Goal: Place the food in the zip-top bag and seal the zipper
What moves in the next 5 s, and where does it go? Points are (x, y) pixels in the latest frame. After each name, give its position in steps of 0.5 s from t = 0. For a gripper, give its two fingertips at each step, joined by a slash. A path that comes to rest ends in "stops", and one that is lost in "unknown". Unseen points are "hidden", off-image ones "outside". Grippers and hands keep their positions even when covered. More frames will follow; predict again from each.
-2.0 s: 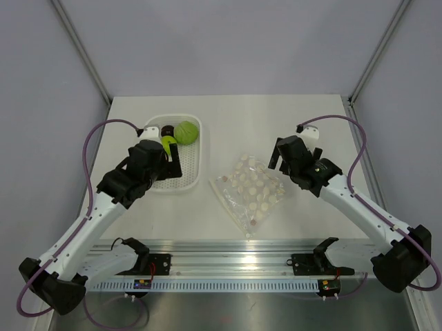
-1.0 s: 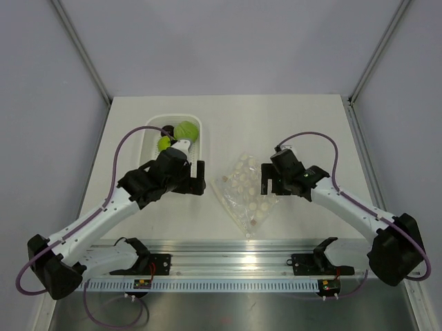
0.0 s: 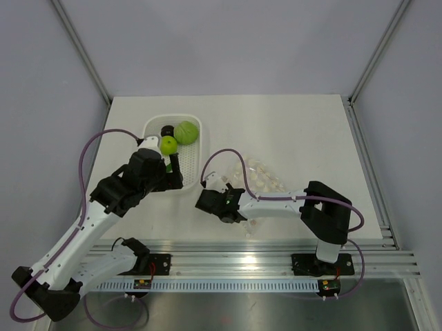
clear polka-dot zip-top bag: (249, 193) (249, 189) (244, 181) (243, 182) (242, 183) (242, 170) (242, 169) (245, 168) (243, 165) (241, 164) (239, 164)
robot's left gripper: (156, 179)/(182, 177) (167, 181)/(192, 180) (198, 177)/(217, 176) (205, 184)/(219, 182) (217, 186)/(218, 186) (216, 176)/(216, 176) (214, 168)/(218, 168) (189, 149)/(206, 149) (153, 145)/(176, 140) stops
robot's right gripper: (227, 209)/(237, 202) (232, 198)/(232, 198) (232, 184)/(232, 184) (230, 184)/(230, 184) (230, 181)/(230, 181) (249, 158)/(249, 158) (248, 160)/(248, 160) (241, 155)/(241, 155) (236, 155)/(236, 155) (234, 156)/(234, 156) (232, 155)/(232, 155)

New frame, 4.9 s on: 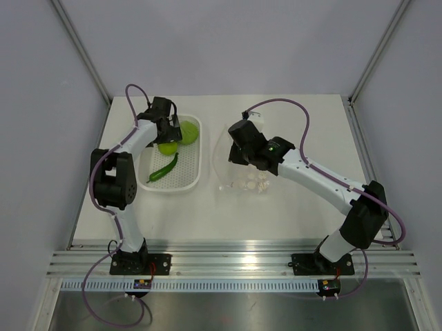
clear polka-dot zip-top bag: (240, 164) (238, 164) (233, 160) (228, 157) (223, 153) (224, 154) (224, 154) (224, 153) (227, 153) (234, 157) (233, 157)
green apple: (167, 146) (167, 146) (168, 142) (170, 138) (172, 135) (189, 144) (196, 149) (203, 155) (217, 160) (238, 163) (237, 165)
robot's left gripper: (154, 145)/(175, 141) (156, 148)/(177, 143) (158, 147)/(176, 143) (155, 138)/(174, 133) (163, 137)/(181, 133) (184, 148)/(199, 145) (188, 153)/(202, 148) (190, 154)/(204, 150) (188, 157)/(205, 152) (170, 151)/(189, 149) (156, 164)/(178, 165)
robot's right gripper: (232, 155)/(232, 155) (230, 156)/(230, 156) (230, 156)/(230, 156) (222, 153)/(222, 153) (208, 147)/(208, 147) (207, 149)/(207, 149) (210, 151)/(210, 151) (203, 143)/(203, 143) (205, 147)/(205, 147) (227, 144)/(227, 144) (227, 145)/(227, 145)

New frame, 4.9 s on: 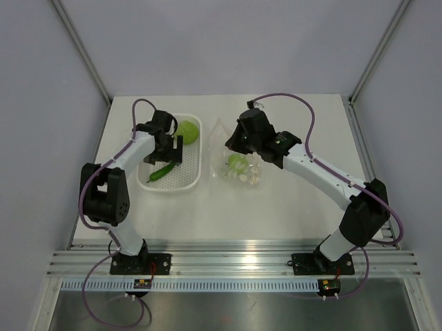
clear polka-dot zip-top bag: (233, 157) (232, 159) (232, 160) (231, 161) (229, 160) (229, 159) (229, 160) (228, 161) (226, 162) (225, 162) (223, 152)
green apple: (237, 164) (238, 168) (238, 169) (239, 170) (235, 169) (237, 168) (237, 169) (236, 172) (234, 174) (233, 174) (229, 162)
green chili pepper: (164, 170) (164, 170) (173, 150) (182, 131) (202, 141) (205, 135) (201, 127) (211, 144) (211, 154) (210, 162) (211, 155)
robot's left gripper: (156, 164)/(177, 164) (161, 166)/(177, 169) (171, 160)/(175, 160) (183, 121)/(187, 121) (203, 131)/(206, 130) (203, 125)/(206, 124) (198, 117)/(201, 116) (211, 137)/(214, 136) (205, 143)/(216, 139) (183, 128)/(198, 127) (159, 129)/(183, 123)
robot's right gripper: (227, 144)/(227, 144) (225, 148)/(225, 148) (225, 148)/(225, 148) (223, 149)/(223, 149) (219, 147)/(219, 147) (218, 148)/(218, 148) (218, 148)/(218, 148) (217, 149)/(217, 149) (216, 148)/(216, 148) (217, 148)/(217, 148) (223, 143)/(223, 143)

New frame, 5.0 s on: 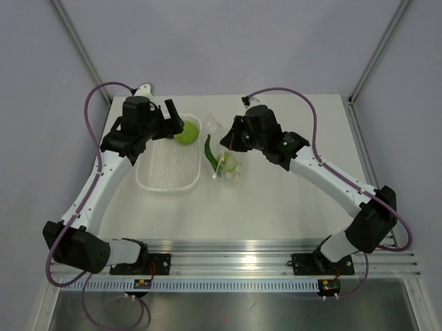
clear polka-dot zip-top bag: (223, 152) (226, 153) (229, 155) (227, 155) (229, 156) (229, 156) (229, 157) (229, 157) (230, 157) (228, 159) (227, 161)
green apple: (229, 162) (233, 164) (238, 167) (236, 166) stops
green chili pepper: (211, 155) (215, 158) (220, 160) (219, 160) (220, 161) (220, 163) (220, 163) (220, 163) (221, 163) (219, 165) (217, 165)
dark purple round fruit: (168, 132) (168, 132) (168, 132) (168, 132) (167, 133) (168, 134) (165, 140) (158, 149) (158, 145) stops
robot's left gripper: (159, 128)/(182, 123) (158, 125)/(182, 119) (159, 127)/(177, 122) (157, 133)/(175, 125) (160, 132)/(175, 125) (162, 134)/(172, 129) (159, 134)/(167, 130) (156, 135)/(161, 133) (160, 139)/(165, 137) (158, 142)/(172, 137) (151, 148)/(171, 141)
robot's right gripper: (222, 142)/(222, 142) (225, 144)/(225, 144) (227, 143)/(227, 143) (227, 144)/(227, 144) (227, 145)/(227, 145) (227, 146)/(227, 146) (228, 146)/(228, 146) (228, 146)/(228, 146) (228, 148)/(228, 148) (224, 150)/(224, 150) (221, 152)/(221, 152)

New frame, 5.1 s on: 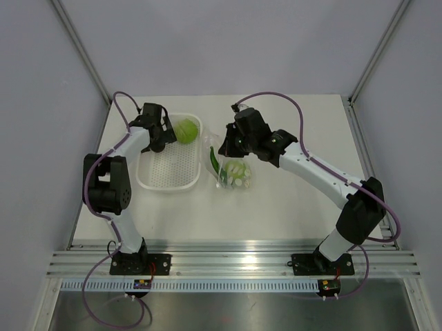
green apple: (235, 170) (236, 170) (240, 171) (241, 171) (243, 170) (243, 170) (244, 172) stops
dark purple round fruit: (157, 146) (160, 145) (160, 145) (160, 144) (160, 142) (182, 131) (207, 147) (215, 157) (227, 179) stops
robot's left gripper: (150, 149)/(171, 141) (151, 150)/(171, 143) (152, 149)/(170, 141) (152, 149)/(167, 141) (153, 146)/(166, 139) (175, 130)/(189, 125) (204, 149)/(217, 146) (209, 155)/(222, 151) (204, 157)/(222, 153) (170, 129)/(190, 120) (170, 132)/(188, 123)

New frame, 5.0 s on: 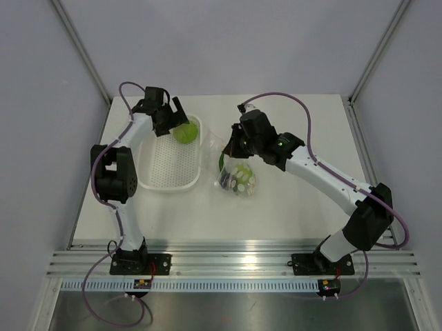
clear polka-dot zip-top bag: (229, 165) (229, 165) (228, 166) (228, 166) (231, 168) (232, 172) (233, 172) (232, 173) (233, 165) (230, 157) (228, 157)
green apple: (242, 174) (242, 174) (242, 174) (241, 173) (244, 174) (240, 169) (241, 170) (242, 171) (237, 166) (230, 160) (230, 159)
green chili pepper: (224, 169) (224, 170) (224, 170) (224, 172) (226, 174) (231, 180) (233, 181) (233, 181) (229, 174) hidden hidden
dark purple round fruit: (227, 181) (227, 181) (227, 182) (226, 182) (229, 183) (237, 186) (240, 188) (242, 188) (240, 186) (235, 179) (234, 179)
green cabbage: (186, 131) (187, 131) (178, 128) (192, 136) (207, 159) (217, 174) (219, 176) (221, 176) (226, 167) (221, 166) (220, 166)
robot's left gripper: (170, 132)/(188, 122) (177, 133)/(191, 124) (168, 129)/(182, 121) (187, 141)/(201, 138) (197, 160)/(215, 156) (200, 154)/(217, 151) (191, 164)/(209, 163) (200, 173)/(209, 173) (213, 151)/(213, 151) (213, 144)/(213, 144) (211, 144)/(211, 144)
robot's right gripper: (225, 151)/(225, 151) (224, 150)/(224, 150) (223, 152)/(223, 152) (222, 151)/(222, 151) (223, 154)/(223, 154) (224, 151)/(224, 151) (227, 154)/(227, 154) (227, 156)/(227, 156) (235, 149)/(245, 145) (260, 173)/(266, 169) (252, 178)/(260, 172)

